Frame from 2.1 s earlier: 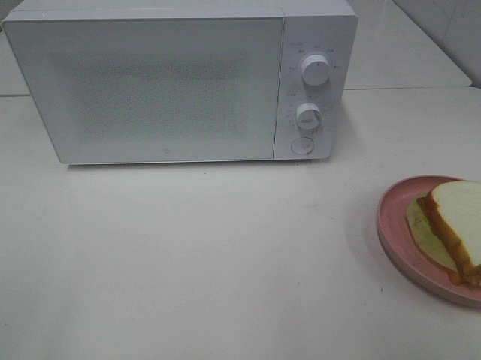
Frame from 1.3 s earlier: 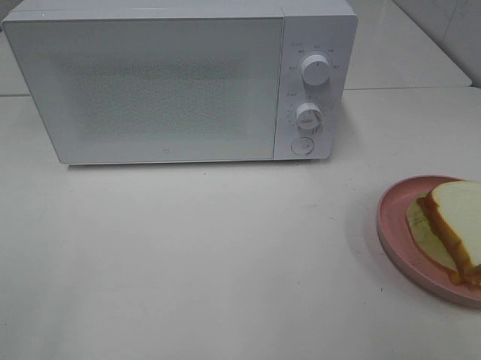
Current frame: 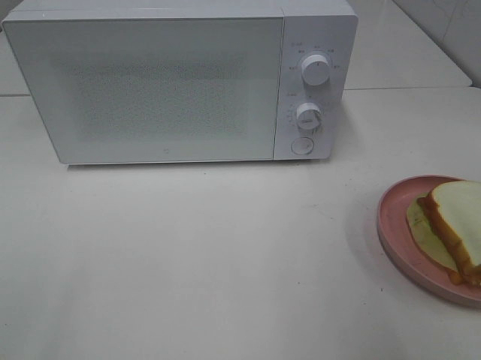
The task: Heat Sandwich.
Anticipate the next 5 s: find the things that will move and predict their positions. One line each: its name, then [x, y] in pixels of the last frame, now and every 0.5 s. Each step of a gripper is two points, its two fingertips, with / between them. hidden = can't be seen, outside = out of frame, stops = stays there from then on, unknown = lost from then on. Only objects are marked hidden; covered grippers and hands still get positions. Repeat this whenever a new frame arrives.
black robot gripper: outside [425, 90]/[426, 81] [365, 106]/[366, 97] [316, 133]/[318, 123] [295, 168]/[298, 160] [299, 143]/[302, 137] [330, 135]/[332, 141] [331, 160]/[333, 166] [316, 173]/[317, 178] [306, 152]/[307, 158] [303, 143]/[304, 148]

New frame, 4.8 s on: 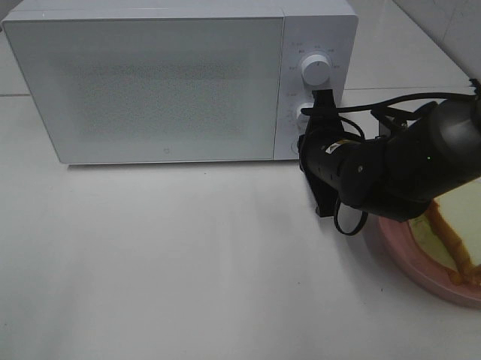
white microwave door: [153, 91] [153, 91] [153, 91] [153, 91] [149, 104] [124, 134] [98, 158] [94, 160] [90, 161] stops
black robot gripper: [304, 142]/[304, 148] [303, 144]/[304, 149] [302, 143]/[303, 149] [302, 142]/[303, 148] [301, 143]/[302, 148] [301, 143]/[302, 148] [301, 144]/[302, 149] [301, 146]/[303, 152] [301, 149]/[303, 154] [302, 160]/[308, 161] [303, 175]/[314, 169]

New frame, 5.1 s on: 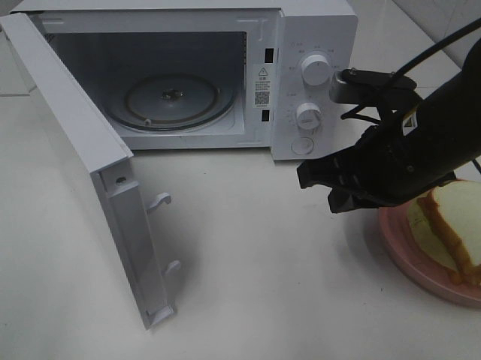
pink plate: [451, 241] [451, 241] [451, 241] [451, 241] [451, 241] [452, 241] [457, 239] [462, 237] [470, 232] [473, 216] [469, 212]
sandwich: [458, 232] [458, 232] [458, 232] [458, 232] [458, 232] [460, 232] [464, 230] [469, 228] [476, 223] [478, 205] [475, 199]
black robot gripper: [304, 178]/[316, 171] [336, 209]/[356, 197] [368, 240]/[397, 223] [361, 255]/[391, 236] [359, 272]/[397, 246] [374, 264]/[394, 246] [386, 260]/[400, 245] [398, 256]/[407, 244] [412, 254]/[419, 241] [417, 250]/[424, 237] [422, 250]/[426, 237]

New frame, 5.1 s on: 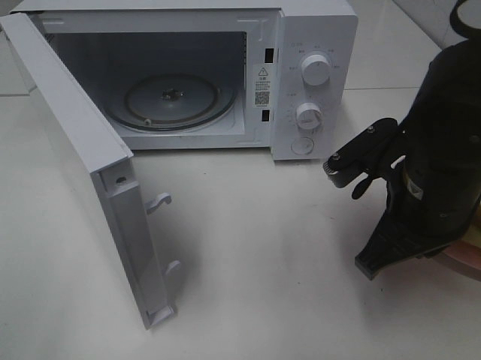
pink plate: [467, 212] [454, 208] [431, 211] [407, 214] [373, 206] [339, 193] [311, 188] [286, 184] [276, 188] [267, 192] [253, 187]
sandwich: [473, 199] [459, 192] [436, 190] [410, 190] [373, 183] [338, 172] [307, 168] [277, 165] [267, 169] [259, 174] [247, 170]
black robot gripper: [422, 250]/[427, 237] [417, 254]/[420, 241] [407, 265]/[410, 251] [395, 273]/[396, 258] [377, 265]/[378, 250] [360, 249]/[361, 234] [345, 238]/[347, 223] [331, 228]/[333, 214] [328, 225]/[331, 212] [323, 229]/[327, 215] [307, 222]/[310, 209]

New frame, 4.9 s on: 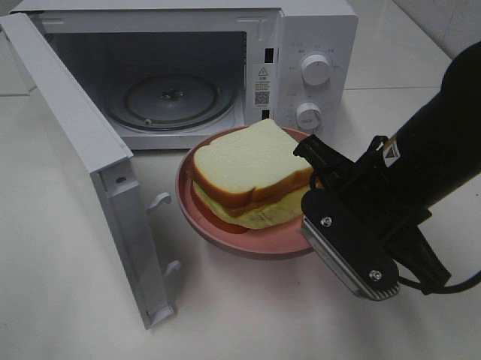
pink plate: [261, 191] [221, 170] [197, 140] [177, 130] [161, 121] [164, 111] [160, 100] [163, 91] [169, 89] [172, 92] [175, 94]
sandwich: [255, 174] [216, 154] [193, 126] [173, 116] [158, 107] [160, 98] [158, 88] [162, 79] [169, 77] [172, 79] [174, 81]
black robot gripper: [316, 227]/[319, 213] [271, 204]/[274, 191] [246, 171]/[250, 158] [223, 157]/[226, 145] [202, 146]/[206, 134] [194, 135]/[198, 124] [184, 124]/[187, 113] [178, 115]/[180, 105] [177, 115]/[180, 101] [177, 119]/[180, 99] [183, 124]/[186, 97]

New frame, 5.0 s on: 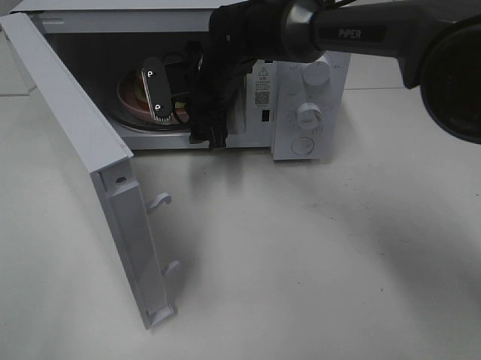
black robot gripper: [183, 124]/[186, 97] [198, 133]/[200, 101] [225, 150]/[224, 110] [252, 166]/[253, 120] [286, 196]/[295, 146] [325, 212]/[361, 159] [414, 270]/[452, 220] outside outside outside outside

